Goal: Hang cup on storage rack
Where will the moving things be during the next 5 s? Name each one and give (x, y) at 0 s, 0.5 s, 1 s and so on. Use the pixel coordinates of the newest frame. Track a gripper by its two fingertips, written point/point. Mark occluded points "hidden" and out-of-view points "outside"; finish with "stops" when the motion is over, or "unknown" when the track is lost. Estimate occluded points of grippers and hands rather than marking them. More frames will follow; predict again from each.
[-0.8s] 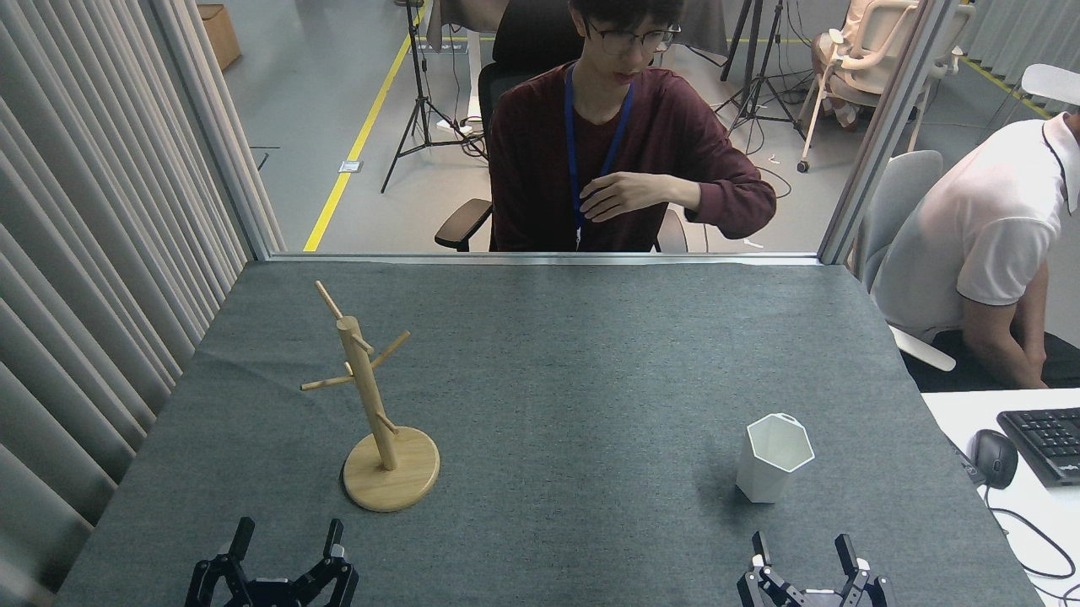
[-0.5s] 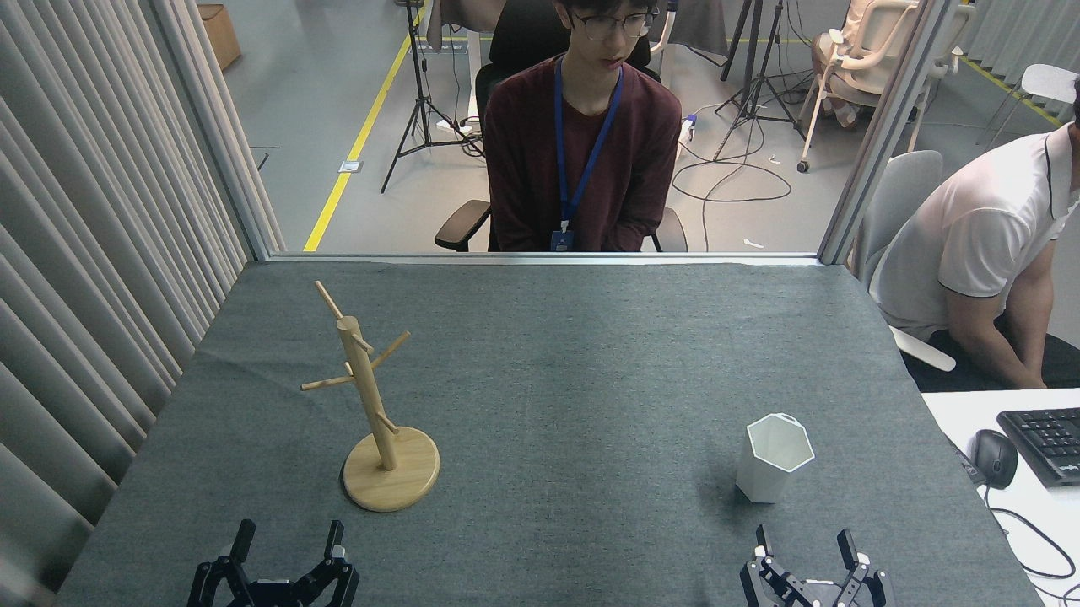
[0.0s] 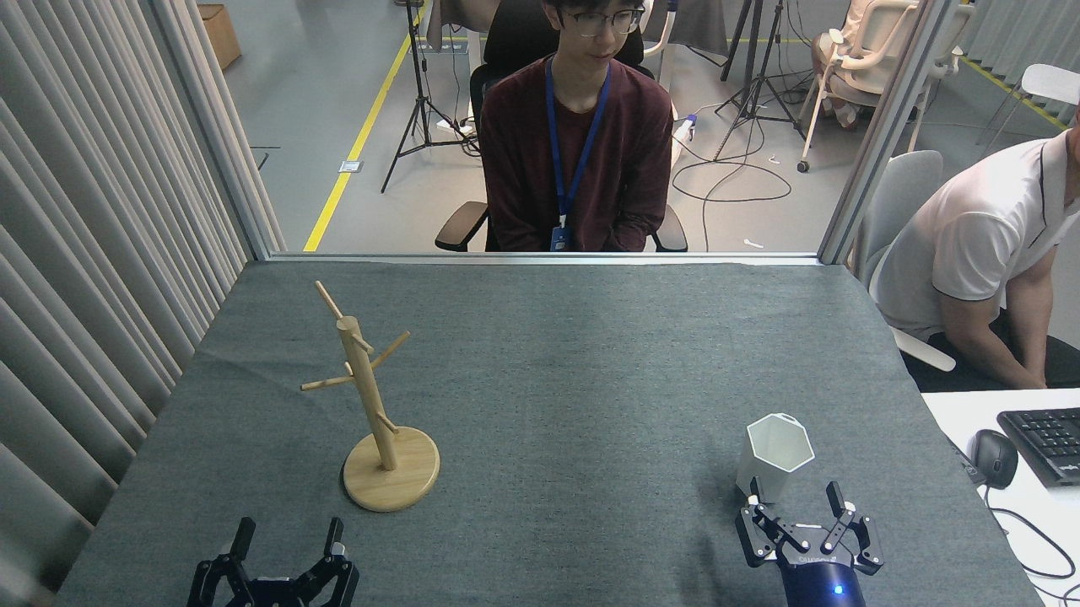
white hexagonal cup: (773, 459) (773, 459) (773, 459) (771, 455) (755, 442) (686, 439) (567, 473) (512, 517) (492, 538) stops
robot's left gripper: (254, 517)/(335, 515) (254, 517)/(334, 515) (253, 517)/(333, 515) (255, 516)/(335, 514) (306, 502)/(382, 510) (452, 530)/(522, 565) (469, 533)/(539, 568) (464, 528)/(535, 561) (462, 525)/(530, 555) (477, 519)/(520, 539) (475, 517)/(519, 536)
robot's right gripper: (825, 482)/(756, 480) (817, 465)/(750, 463) (810, 458)/(744, 457) (783, 444)/(744, 443) (784, 426)/(743, 427) (703, 420)/(659, 425) (578, 463)/(530, 477) (515, 501)/(467, 525) (505, 525)/(456, 551) (526, 527)/(447, 568) (558, 479)/(472, 515)

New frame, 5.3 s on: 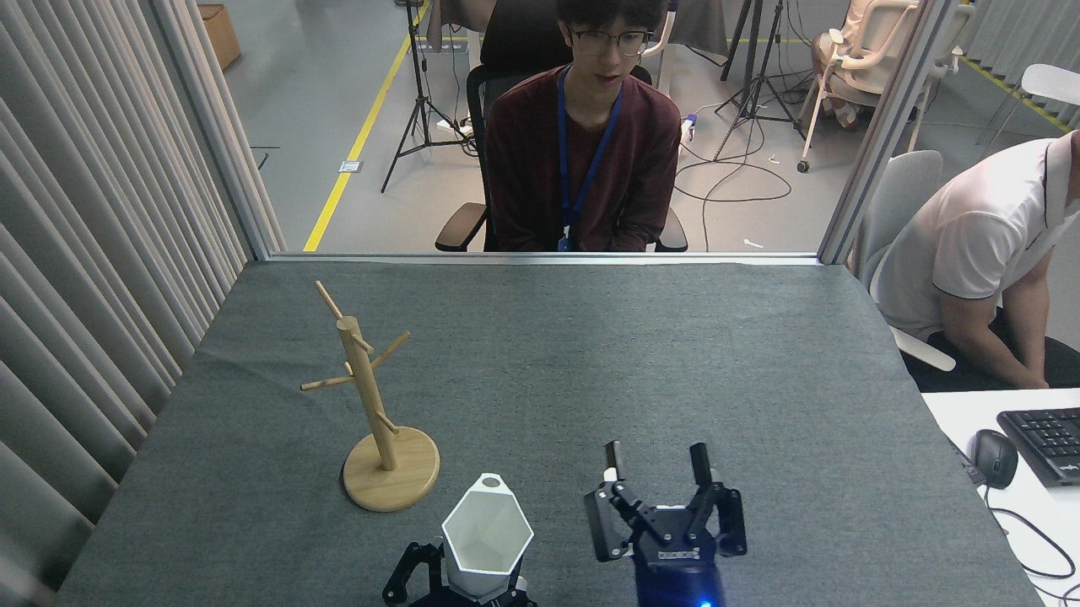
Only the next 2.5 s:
white hexagonal cup: (486, 536) (457, 521) (340, 471) (285, 429) (322, 425) (341, 423)
robot's left gripper: (474, 517)/(518, 536) (444, 504)/(489, 519) (311, 461)/(352, 460) (247, 417)/(289, 415) (283, 414)/(328, 416) (310, 426)/(380, 437)
robot's right gripper: (689, 440)/(610, 441) (748, 507)/(674, 504) (747, 518)/(672, 520) (749, 516)/(674, 519) (749, 516)/(674, 519) (765, 522)/(691, 522)

